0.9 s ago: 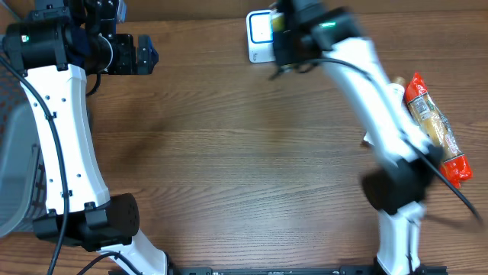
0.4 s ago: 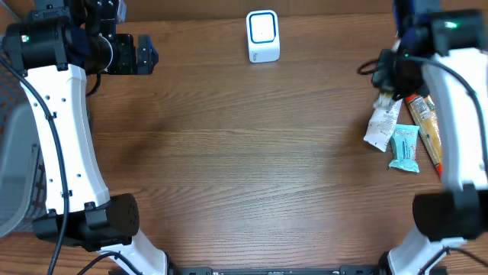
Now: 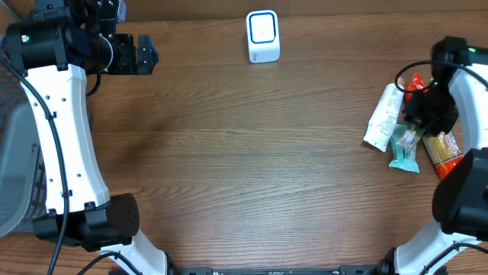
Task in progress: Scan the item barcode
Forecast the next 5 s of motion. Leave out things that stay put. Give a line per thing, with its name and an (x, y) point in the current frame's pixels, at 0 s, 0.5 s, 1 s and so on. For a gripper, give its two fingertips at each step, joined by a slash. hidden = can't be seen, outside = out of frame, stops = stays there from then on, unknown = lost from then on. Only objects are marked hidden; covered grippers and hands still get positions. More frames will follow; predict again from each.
green snack packet: (414, 133) (398, 130) stops
robot's left gripper: (113, 60)/(155, 57) (113, 60)/(155, 57) (113, 60)/(155, 57) (113, 60)/(155, 57) (113, 60)/(155, 57) (113, 60)/(155, 57) (113, 60)/(155, 58) (113, 60)/(155, 58) (113, 60)/(155, 58) (113, 60)/(155, 58) (106, 29)/(151, 31)
robot's right gripper: (410, 128)/(420, 133) (381, 93)/(408, 104) (331, 94)/(361, 95) (347, 114)/(391, 108) (395, 135)/(452, 128) (382, 86)/(438, 78) (361, 144)/(405, 135) (351, 159)/(391, 151) stops

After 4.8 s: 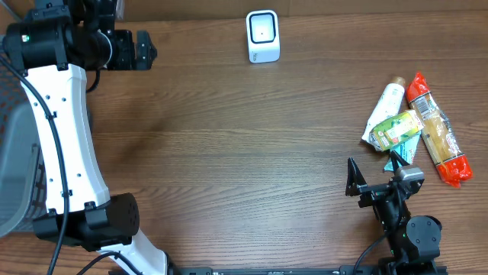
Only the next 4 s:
robot's left gripper: (111, 53)/(153, 51) (109, 46)/(159, 58) (124, 131)/(172, 139) (126, 155)/(170, 156) (132, 162)/(174, 163) stops

